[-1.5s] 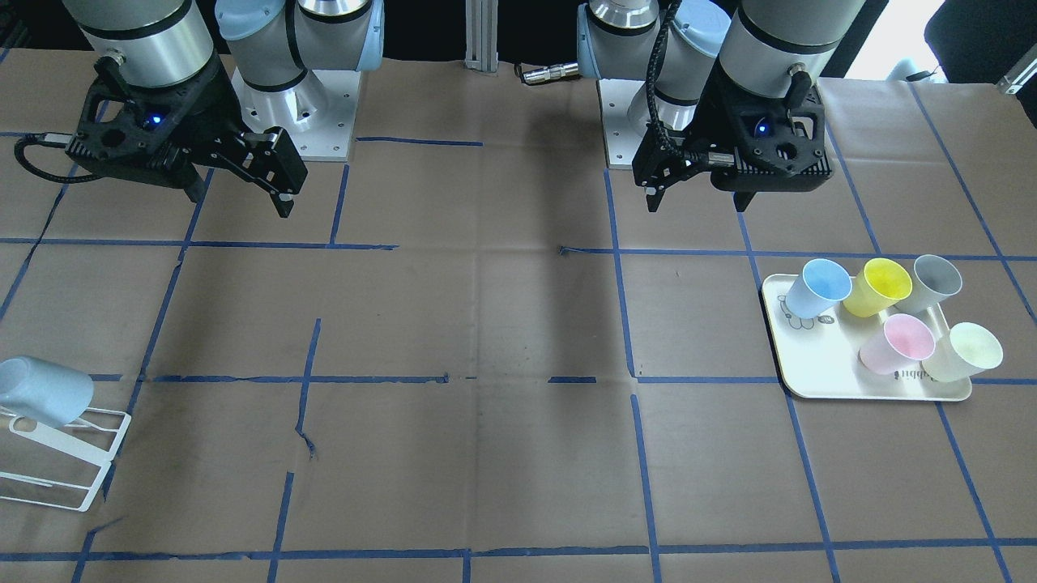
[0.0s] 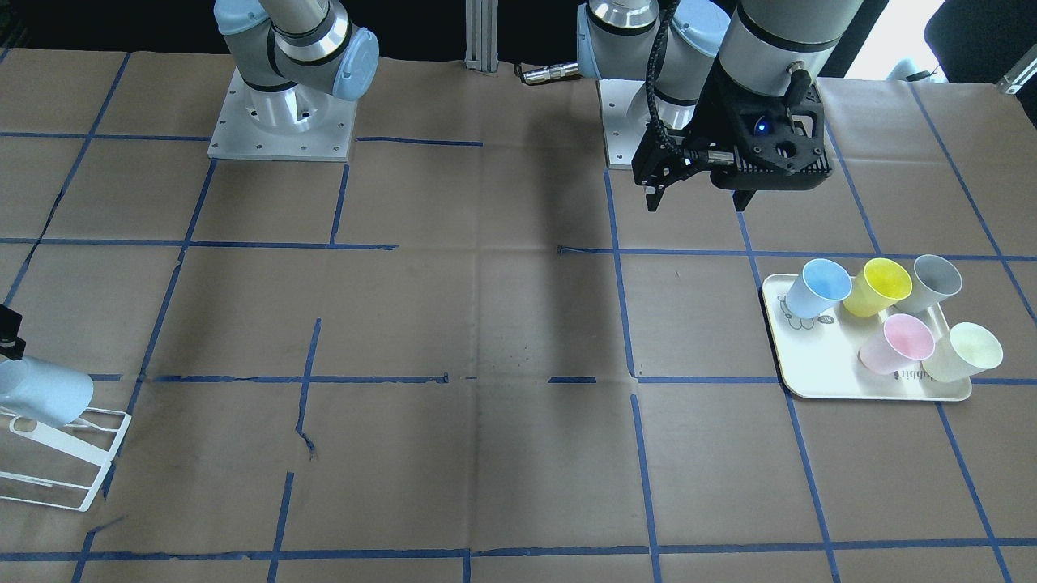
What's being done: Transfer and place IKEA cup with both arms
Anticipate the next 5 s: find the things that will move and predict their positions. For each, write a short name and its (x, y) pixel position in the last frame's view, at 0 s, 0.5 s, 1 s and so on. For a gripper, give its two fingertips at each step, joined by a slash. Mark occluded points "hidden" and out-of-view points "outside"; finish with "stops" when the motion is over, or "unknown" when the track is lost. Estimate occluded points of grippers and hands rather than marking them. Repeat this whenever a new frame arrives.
light blue cup: (44, 390) (44, 390) (44, 390) (43, 390) (43, 390) (42, 390) (38, 371) (33, 348) (43, 320) (168, 257) (288, 197)
robot's right gripper: (20, 350)/outside (35, 378)/outside (60, 386)/outside (62, 383)/outside (67, 374)/outside (63, 378)/outside (52, 377)/outside (18, 356)/outside (45, 300)/outside (172, 240)/(138, 265) (287, 168)/(275, 209)

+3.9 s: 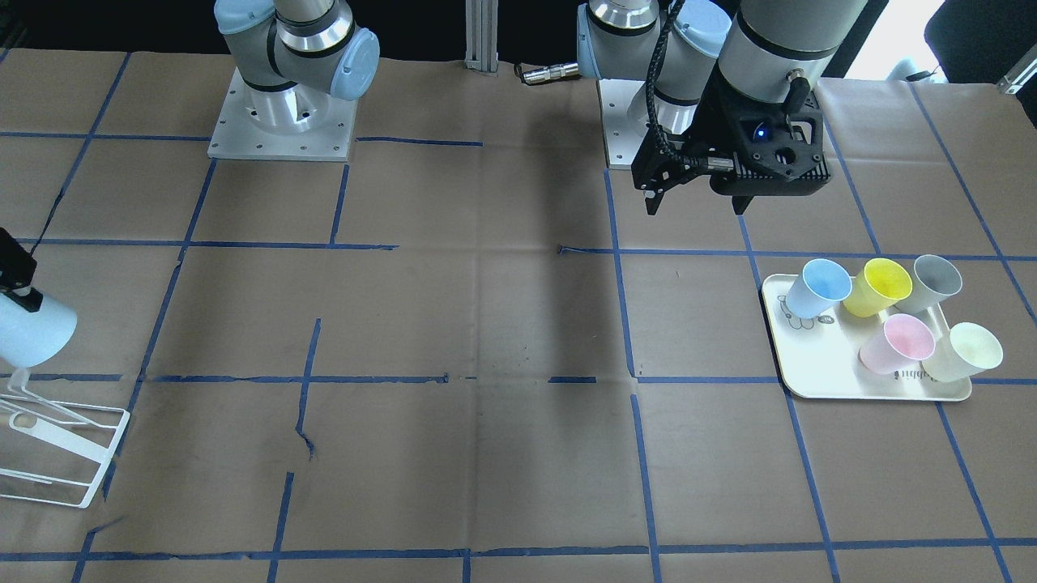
light blue cup: (29, 327) (154, 264) (278, 201) (340, 194) (398, 190) (425, 188) stops
robot's left gripper: (732, 209)/(653, 209) (731, 209)/(653, 209) (730, 209)/(651, 209) (698, 210)/(625, 198) (650, 199)/(598, 177) (611, 204)/(581, 173) (570, 194)/(552, 143) (521, 182)/(505, 121) (500, 200)/(481, 142) (455, 179)/(428, 119) (430, 158)/(420, 136)
robot's right gripper: (38, 307)/outside (156, 248)/(119, 271) (276, 175)/(262, 214) (358, 145)/(356, 192) (410, 158)/(410, 201) stops

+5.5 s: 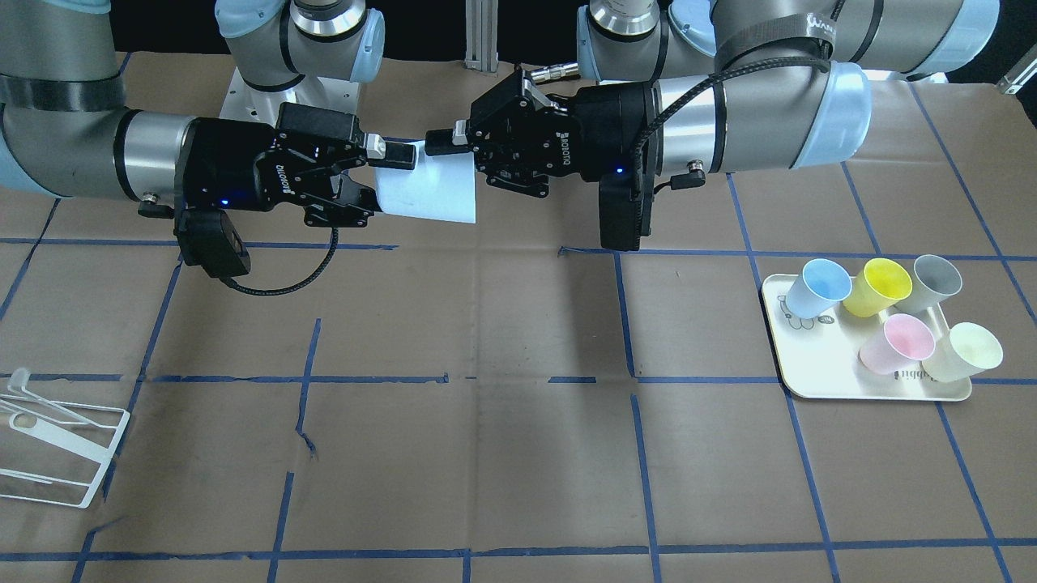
light blue cup: (428, 183) (428, 180) (428, 178) (442, 188) (458, 198) (546, 240) (687, 296) (770, 325) (800, 338) (830, 351) (837, 348)
robot's left gripper: (429, 151)/(424, 142) (429, 149)/(425, 140) (429, 147)/(425, 139) (428, 144)/(426, 140) (435, 151)/(433, 148) (527, 218)/(525, 216) (672, 278)/(669, 278) (777, 325)/(775, 325) (824, 346)/(821, 346) (823, 347)/(820, 347) (816, 344)/(812, 343)
robot's right gripper: (416, 162)/(416, 201) (416, 160)/(416, 200) (415, 159)/(415, 199) (411, 155)/(412, 201) (401, 152)/(403, 205) (350, 194)/(341, 239) (298, 239)/(260, 264) (270, 263)/(208, 270) (303, 265)/(223, 256) (292, 271)/(206, 261) (283, 275)/(198, 264)

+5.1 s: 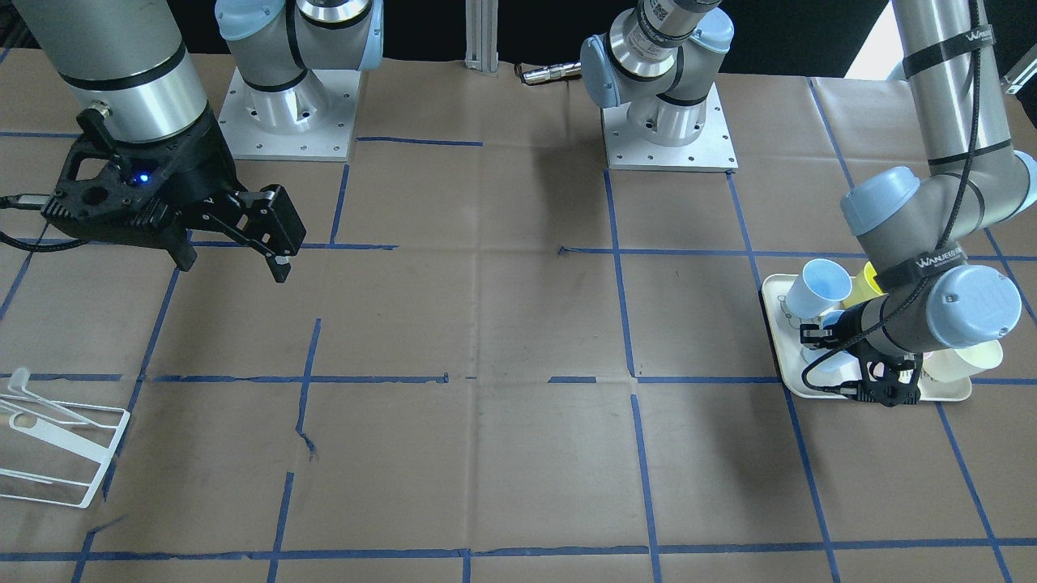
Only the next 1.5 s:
robot's left gripper: (821, 343)/(813, 342) (850, 339)/(800, 336) (831, 315)/(766, 309) (755, 256)/(679, 250)

